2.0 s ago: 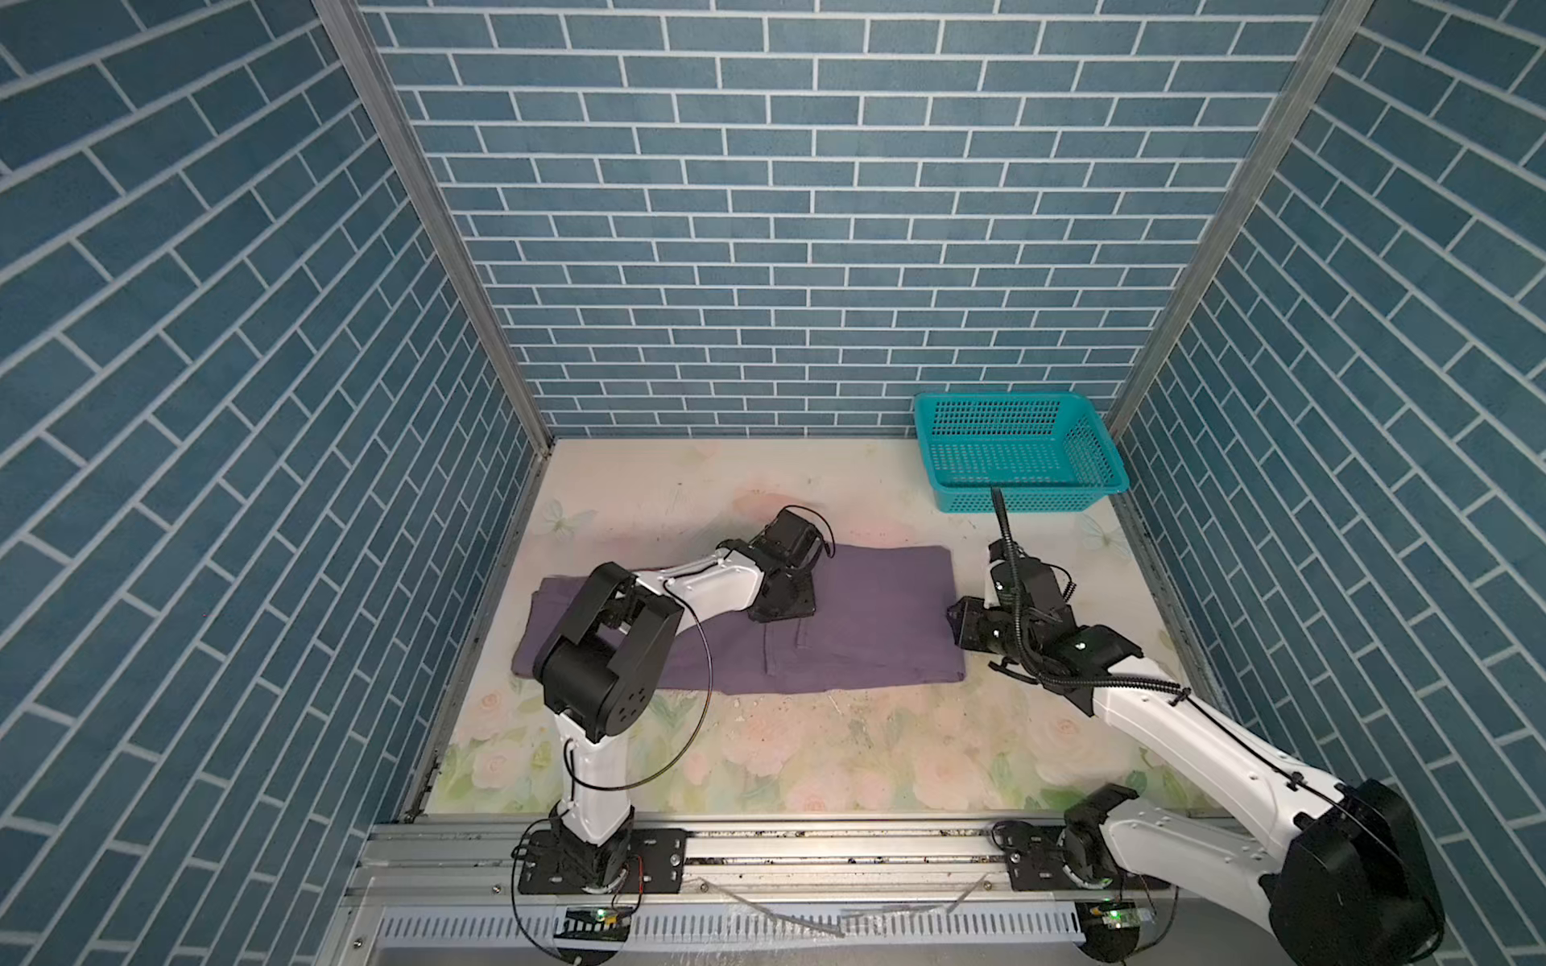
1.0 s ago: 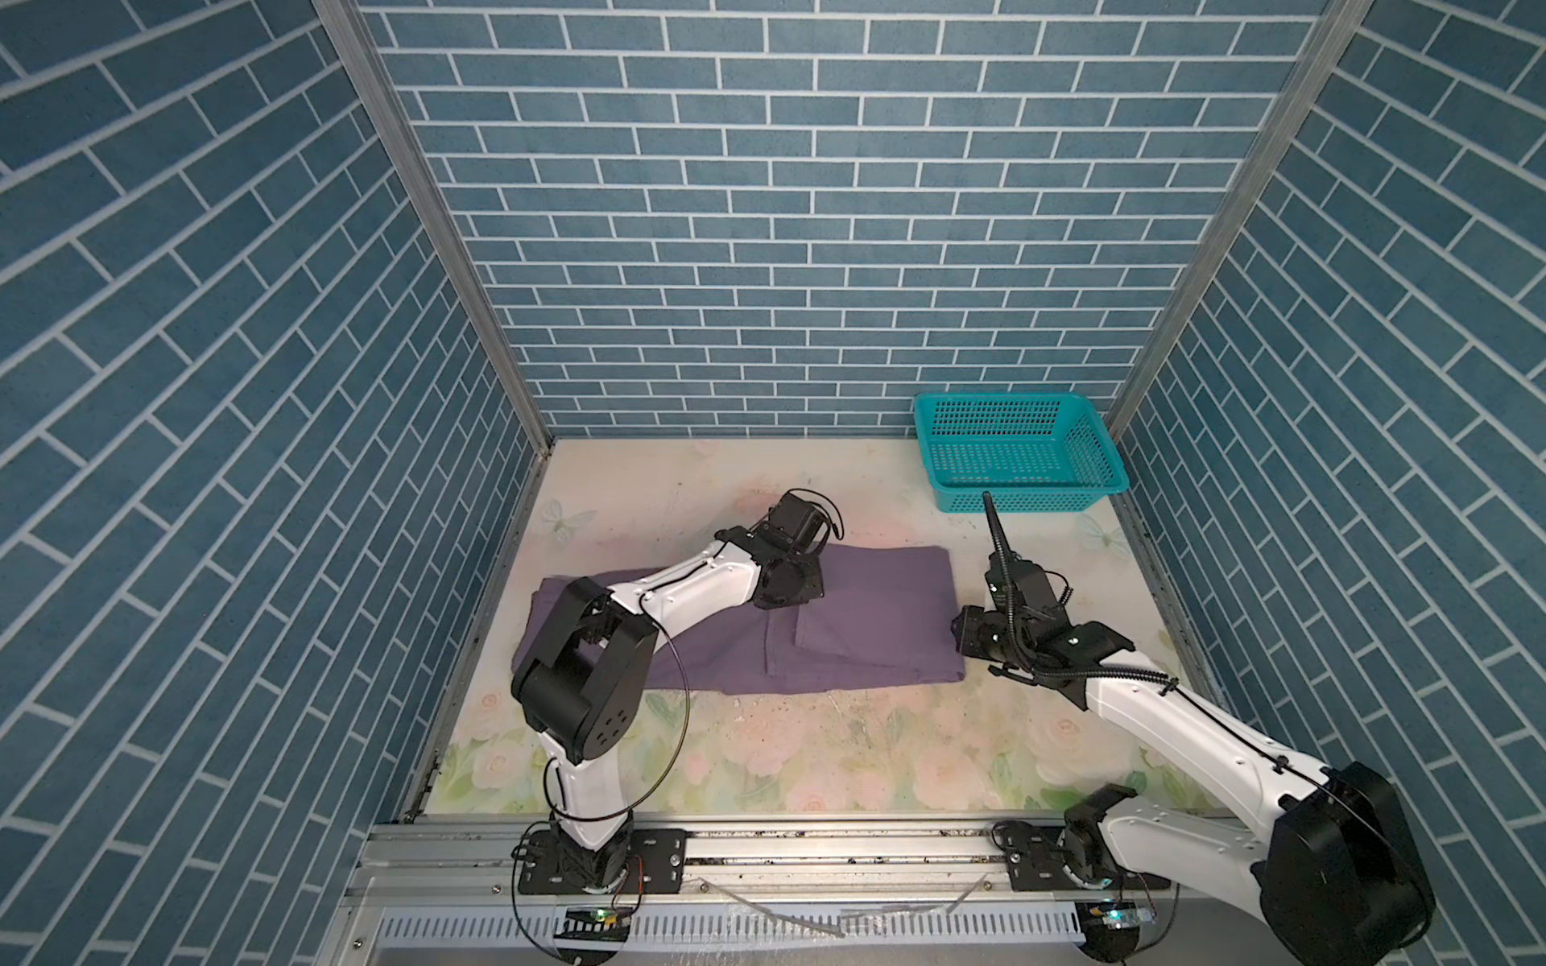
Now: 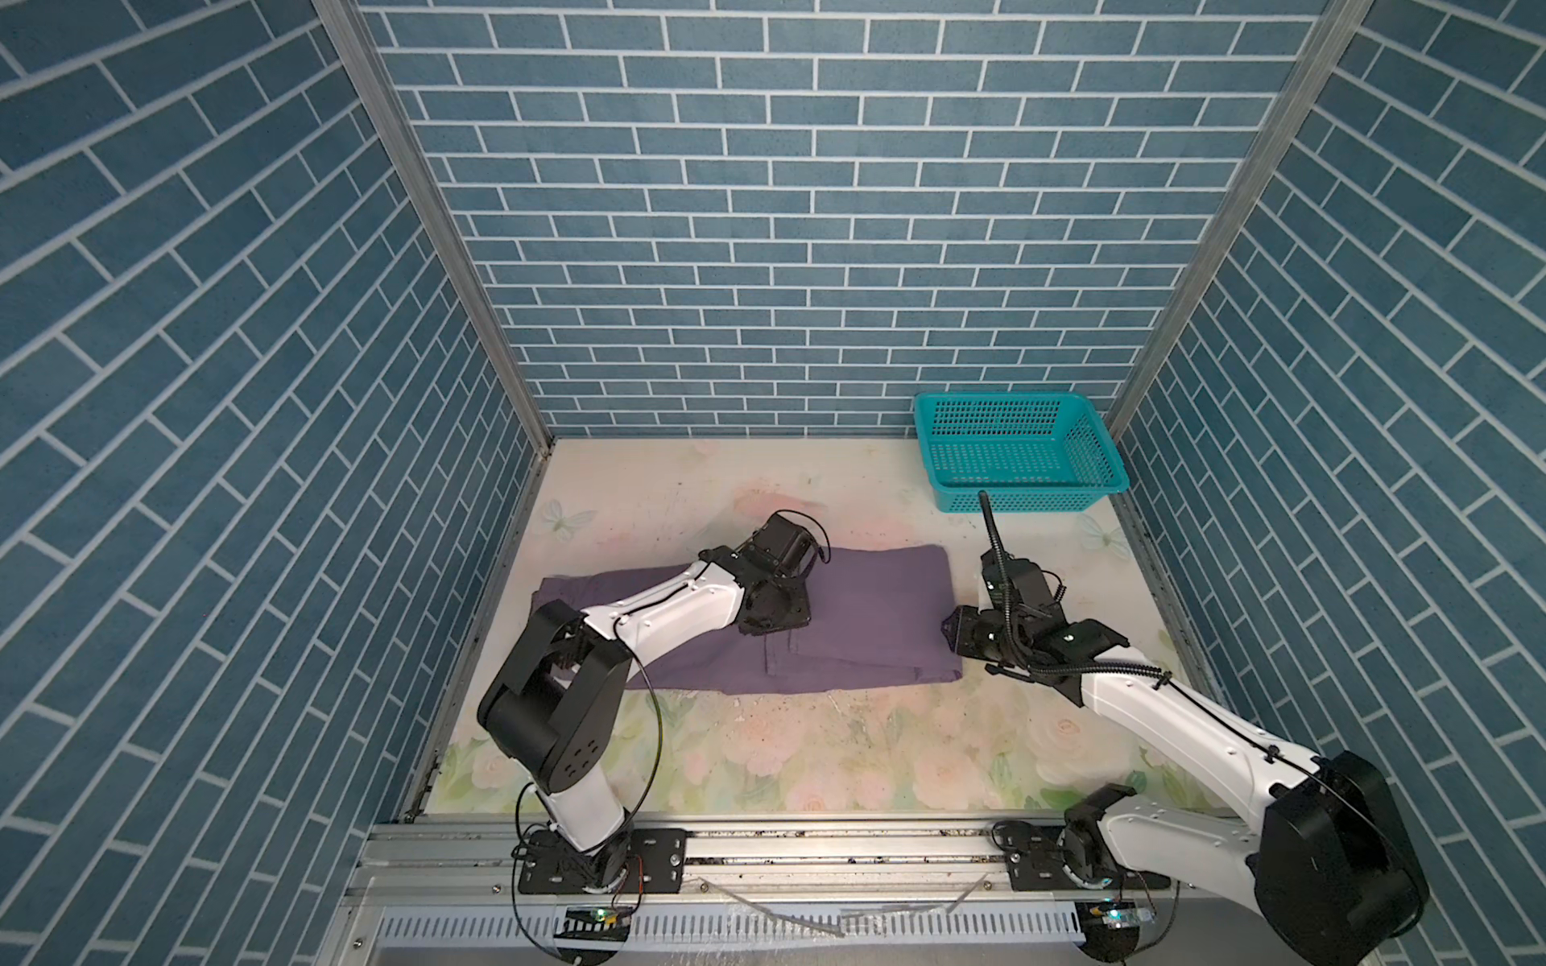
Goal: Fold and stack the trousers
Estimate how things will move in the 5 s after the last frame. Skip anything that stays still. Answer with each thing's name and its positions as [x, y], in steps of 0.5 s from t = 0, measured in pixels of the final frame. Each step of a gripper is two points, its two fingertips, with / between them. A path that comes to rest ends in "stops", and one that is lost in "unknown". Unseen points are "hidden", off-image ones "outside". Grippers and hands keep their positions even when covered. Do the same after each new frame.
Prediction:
purple trousers: [751, 623] [751, 623] [751, 623] [751, 623] [749, 624] [745, 624] [740, 625] [752, 627] [771, 628] [783, 631] [806, 631]
robot's left gripper: [779, 620]/[802, 615] [802, 650]/[823, 647] [775, 646]/[794, 645] [782, 645]/[800, 643] [804, 634]/[808, 633] [788, 609]/[788, 609] [758, 653]/[765, 653] [759, 650]/[771, 649] [767, 644]/[779, 643] [760, 618]/[787, 615] [732, 601]/[759, 596]
robot's right gripper: [943, 626]/[959, 629] [933, 631]/[948, 634] [933, 630]/[949, 633] [933, 630]/[949, 634] [934, 632]/[949, 636] [933, 632]/[949, 636] [922, 633]/[945, 638] [918, 649]/[935, 653] [961, 654]/[963, 655] [960, 663]/[988, 673] [948, 642]/[982, 657]

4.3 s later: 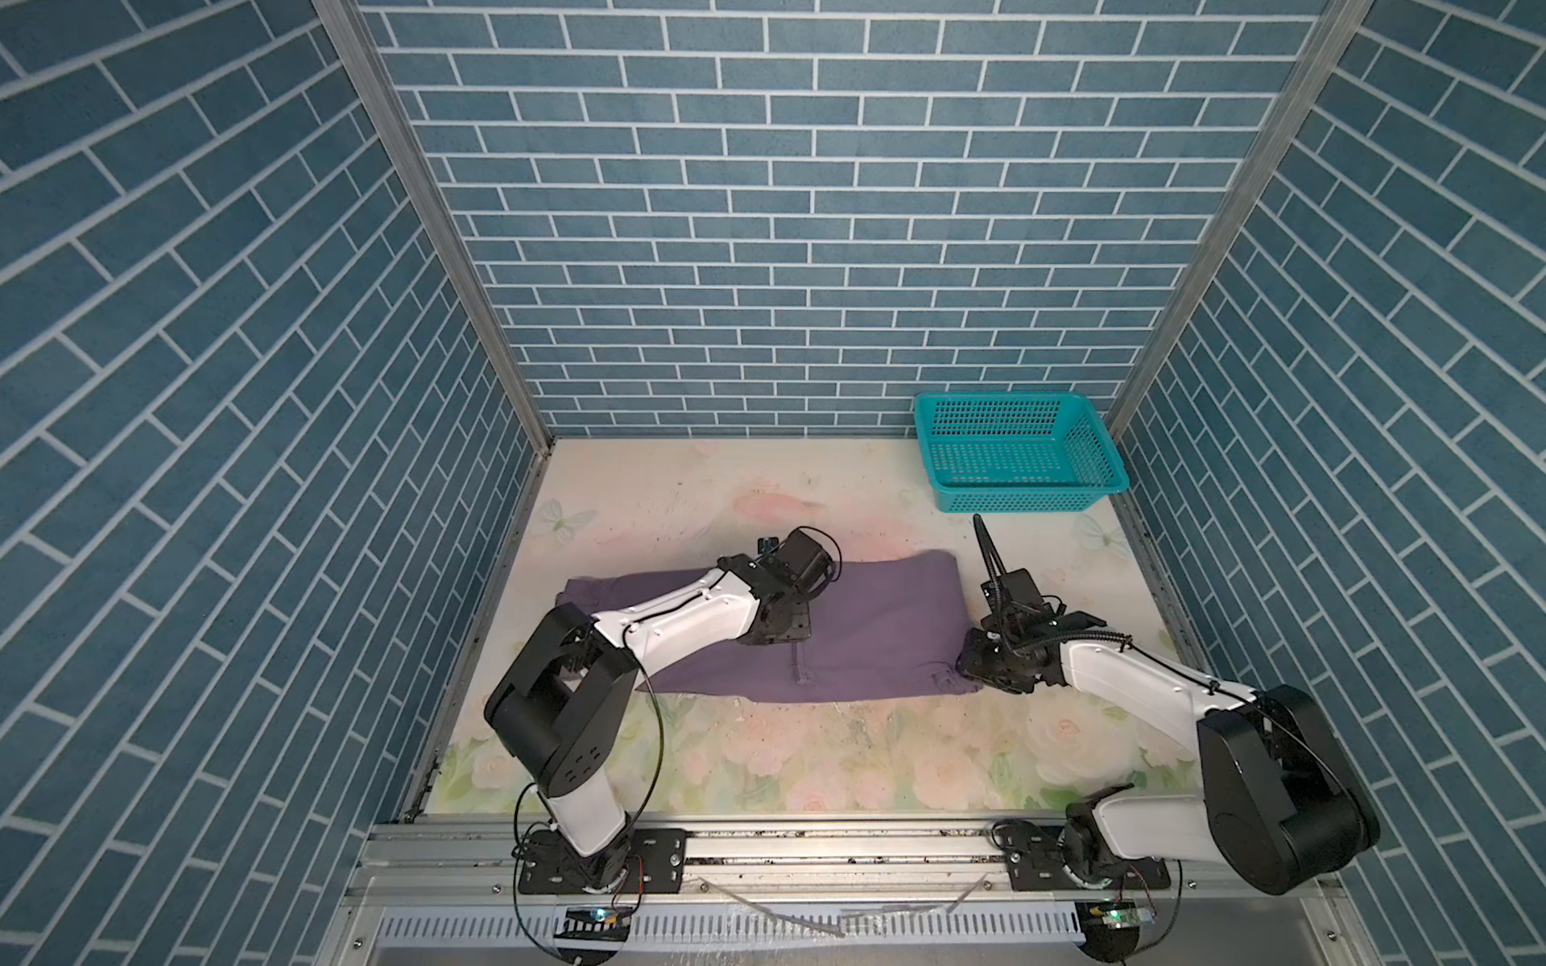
purple trousers: [775, 630] [799, 631] [822, 632] [841, 634] [843, 638] [816, 645] [807, 646] [799, 647] stops
robot's left gripper: [765, 628]/[792, 626] [731, 599]/[758, 593] [728, 614]/[754, 608] [684, 614]/[710, 605] [658, 620]/[684, 609] [640, 629]/[667, 615] [653, 661]/[677, 649] [670, 664]/[690, 653] [667, 667]/[687, 656] [646, 636]/[675, 620] [671, 650]/[710, 632]
robot's right gripper: [958, 665]/[982, 673] [966, 643]/[996, 655] [955, 659]/[967, 665] [1057, 615]/[1059, 616] [960, 559]/[962, 559] [838, 576]/[839, 575] [778, 602]/[779, 601] [736, 623]/[737, 623] [700, 669]/[723, 653] [792, 621]/[797, 618] [850, 691]/[870, 686]

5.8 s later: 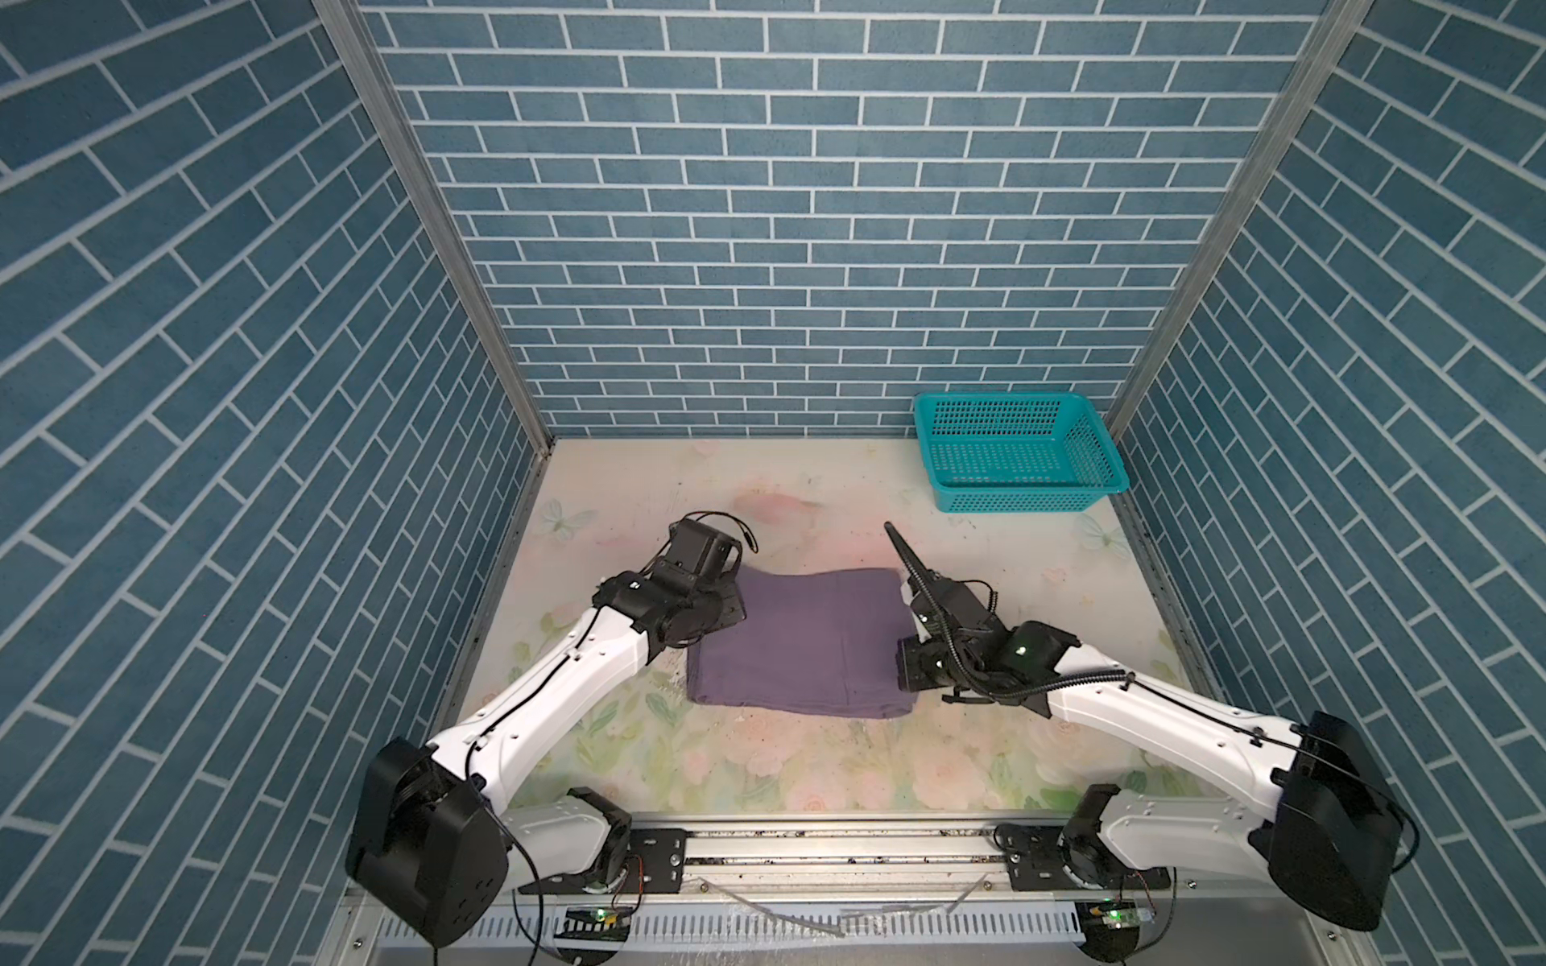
purple trousers: [800, 640] [804, 642] [789, 639] [772, 638] [768, 638] [745, 630] [691, 599] [672, 584] [672, 584] [666, 565] [656, 529]
robot's left gripper: [720, 608]/[732, 604] [720, 671]/[730, 667] [713, 672]/[723, 667] [656, 638]/[680, 625] [748, 657]/[803, 650] [718, 636]/[769, 616] [645, 592]/[690, 565] [619, 574]/[668, 544] [653, 660]/[696, 638] [694, 638]/[700, 634] [693, 557]/[697, 554]
robot's right gripper: [898, 659]/[898, 659] [903, 690]/[903, 690] [886, 675]/[886, 675] [860, 666]/[860, 666] [903, 630]/[945, 629] [933, 626]/[978, 629] [933, 628]/[978, 633] [922, 623]/[961, 627] stops

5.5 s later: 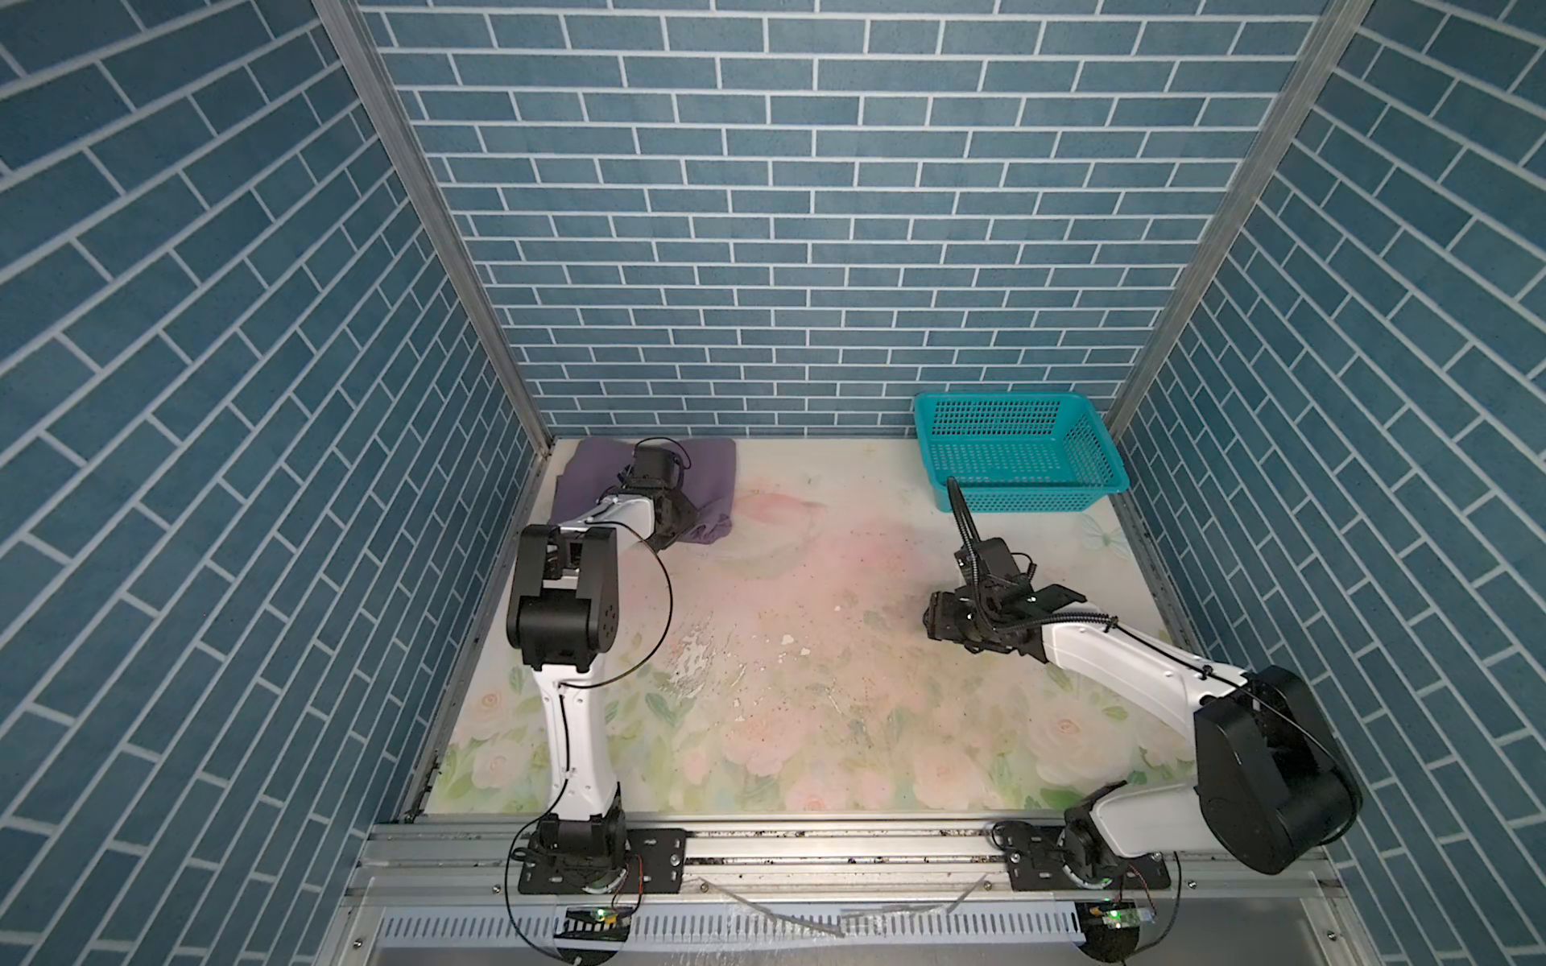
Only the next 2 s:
robot's left gripper: [675, 528]/[682, 522] [629, 519]/[672, 482] [540, 562]/[601, 524] [531, 645]/[593, 611] [556, 614]/[617, 593]
robot's right gripper: [925, 618]/[959, 624] [944, 577]/[1002, 584] [1055, 538]/[1135, 548] [1056, 577]/[1129, 590] [1067, 600]/[1130, 619]

